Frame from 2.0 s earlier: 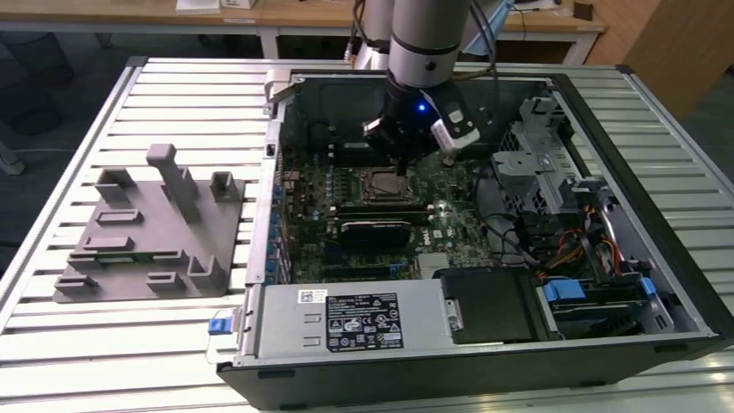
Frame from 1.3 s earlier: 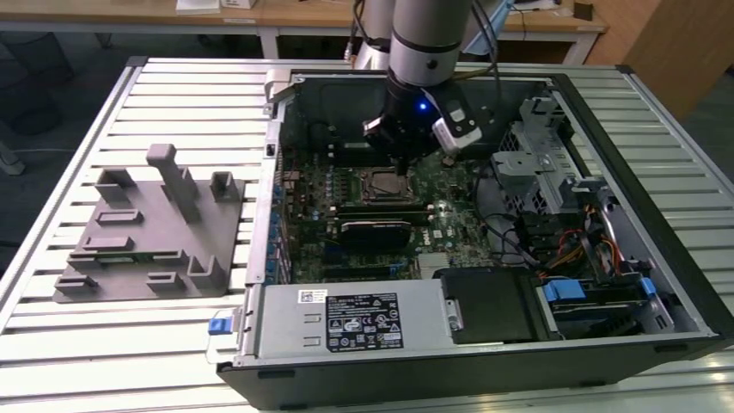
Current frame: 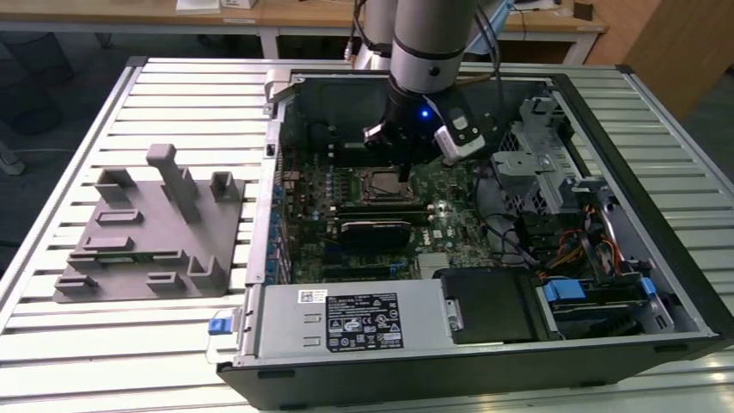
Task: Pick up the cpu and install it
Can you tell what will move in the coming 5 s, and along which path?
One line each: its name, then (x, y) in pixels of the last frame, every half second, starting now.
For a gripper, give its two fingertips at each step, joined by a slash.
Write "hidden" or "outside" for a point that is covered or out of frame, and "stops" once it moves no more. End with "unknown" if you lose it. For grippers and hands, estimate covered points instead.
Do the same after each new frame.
gripper: (402, 191)/(401, 191) (402, 189)/(402, 189) (403, 189)/(402, 189) (403, 192)/(403, 192) (403, 195)/(403, 195) (401, 195)/(401, 195) (394, 197)/(394, 197) (394, 201)/(393, 201) (389, 202)/(389, 202) (384, 203)/(383, 203) (380, 206)/(379, 206)

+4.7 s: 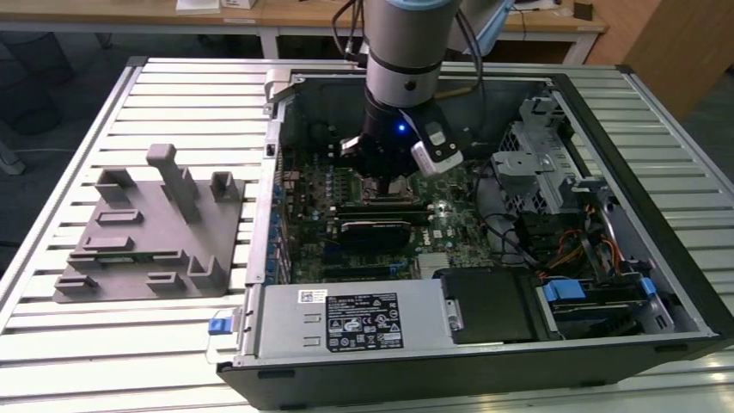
gripper: (382, 204)/(382, 204) (379, 207)/(378, 207) (378, 208)/(378, 208) (377, 209)/(377, 209) (375, 212)/(375, 212) (372, 214)/(371, 214) stops

